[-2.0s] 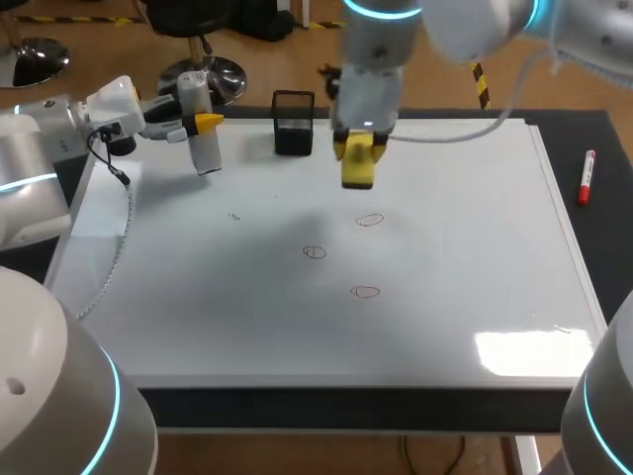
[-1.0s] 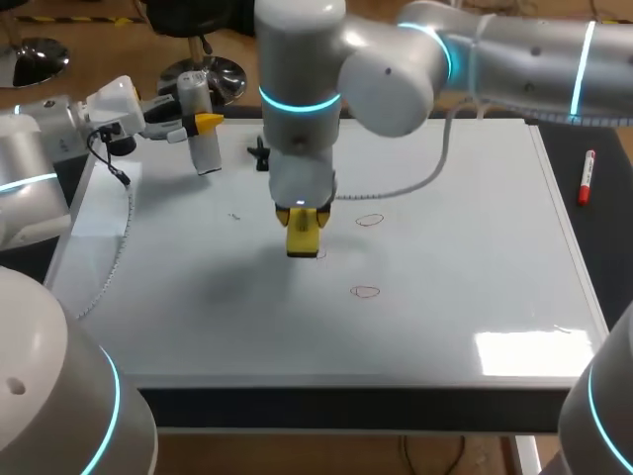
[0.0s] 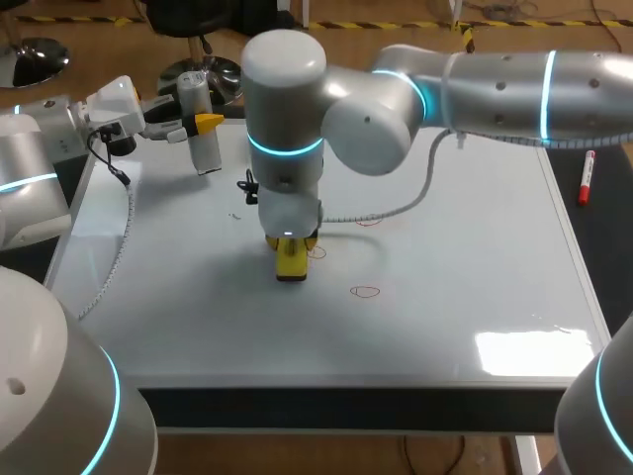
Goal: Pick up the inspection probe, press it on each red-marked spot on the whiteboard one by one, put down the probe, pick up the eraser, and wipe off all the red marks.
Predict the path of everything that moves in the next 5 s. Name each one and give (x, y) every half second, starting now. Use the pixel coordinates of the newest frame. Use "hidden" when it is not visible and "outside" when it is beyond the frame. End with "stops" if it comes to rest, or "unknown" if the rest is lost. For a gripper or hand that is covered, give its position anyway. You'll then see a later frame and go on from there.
yellow eraser: (292, 254) (295, 256) (303, 255) (318, 258) (326, 255) (339, 233) (372, 192) (404, 151) (434, 122) (461, 112) (474, 111)
robot's right gripper: (293, 245) (296, 248) (305, 249) (322, 252) (331, 252) (331, 221) (347, 185) (398, 135) (438, 119) (464, 111) (477, 110)

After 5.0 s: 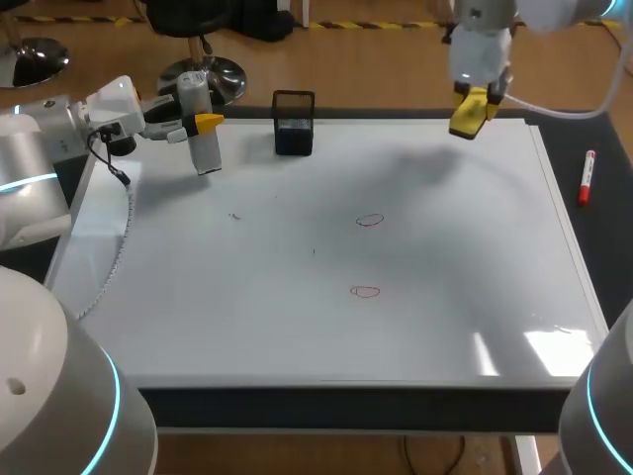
gray inspection probe: (200, 123) (200, 123) (203, 123) (222, 122) (263, 119) (305, 116) (334, 131) (359, 145) (367, 157) (369, 168) (371, 174)
robot's left gripper: (210, 104) (210, 104) (210, 104) (226, 103) (263, 100) (319, 99) (357, 113) (377, 132) (383, 145) (387, 156) (387, 163)

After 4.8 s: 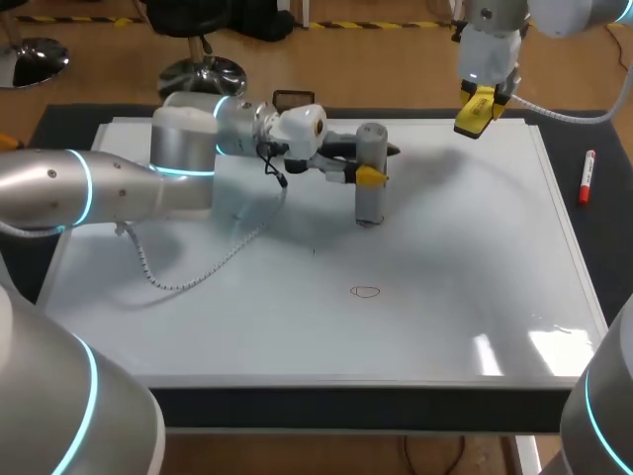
yellow eraser: (481, 110) (481, 110) (481, 110) (481, 110) (481, 110) (481, 110) (481, 110) (481, 110) (481, 110) (479, 110) (457, 119)
gray inspection probe: (371, 173) (371, 176) (372, 177) (368, 167) (349, 144) (304, 119) (255, 111) (223, 113) (217, 116) stops
robot's left gripper: (387, 160) (387, 165) (388, 165) (387, 161) (368, 129) (319, 104) (269, 92) (230, 95) stops
robot's right gripper: (483, 109) (483, 109) (483, 109) (483, 109) (483, 109) (483, 109) (483, 109) (483, 109) (483, 109) (483, 109) (463, 117)

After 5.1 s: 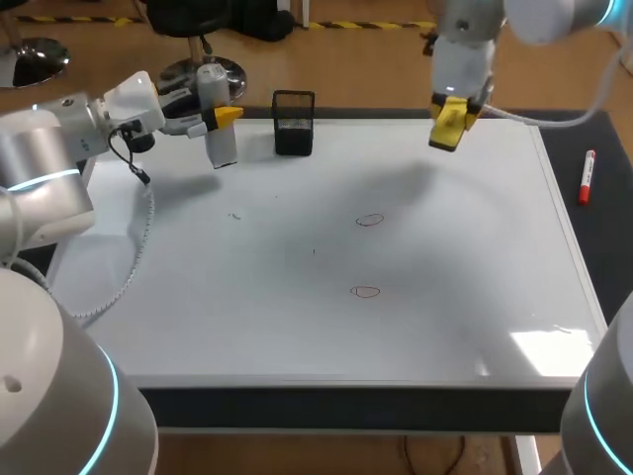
yellow eraser: (451, 122) (407, 146) (378, 174) (355, 199) (354, 209) (352, 215) (353, 219) (360, 219) (375, 220) (385, 223) (388, 218)
robot's right gripper: (454, 120) (409, 145) (379, 171) (358, 193) (357, 201) (355, 207) (353, 211) (359, 214) (379, 215) (391, 218) (391, 216)

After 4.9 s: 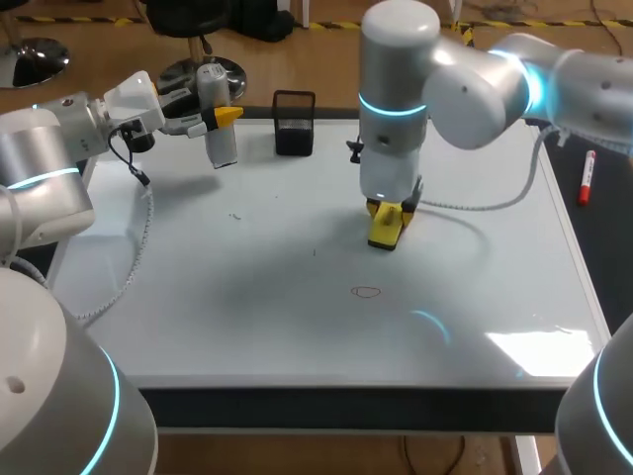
yellow eraser: (388, 225) (389, 193) (401, 168) (394, 168) (385, 181) (375, 203) (374, 216) (380, 220) (390, 209) (400, 198) (419, 161)
robot's right gripper: (393, 218) (390, 188) (401, 164) (401, 155) (385, 176) (373, 202) (374, 215) (383, 219) (395, 220) (402, 194) (421, 155)

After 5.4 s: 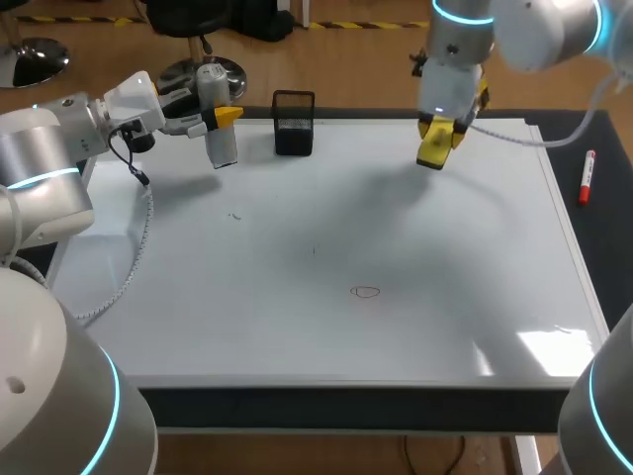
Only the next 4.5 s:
yellow eraser: (438, 141) (459, 128) (467, 127) (474, 126) stops
gray inspection probe: (218, 116) (218, 116) (218, 116) (218, 116) (224, 119) (254, 137) (284, 154) (308, 168) stops
robot's left gripper: (227, 97) (227, 97) (227, 97) (227, 97) (228, 97) (252, 98) (295, 127) (325, 153) stops
robot's right gripper: (442, 139) (463, 127) (474, 127) stops

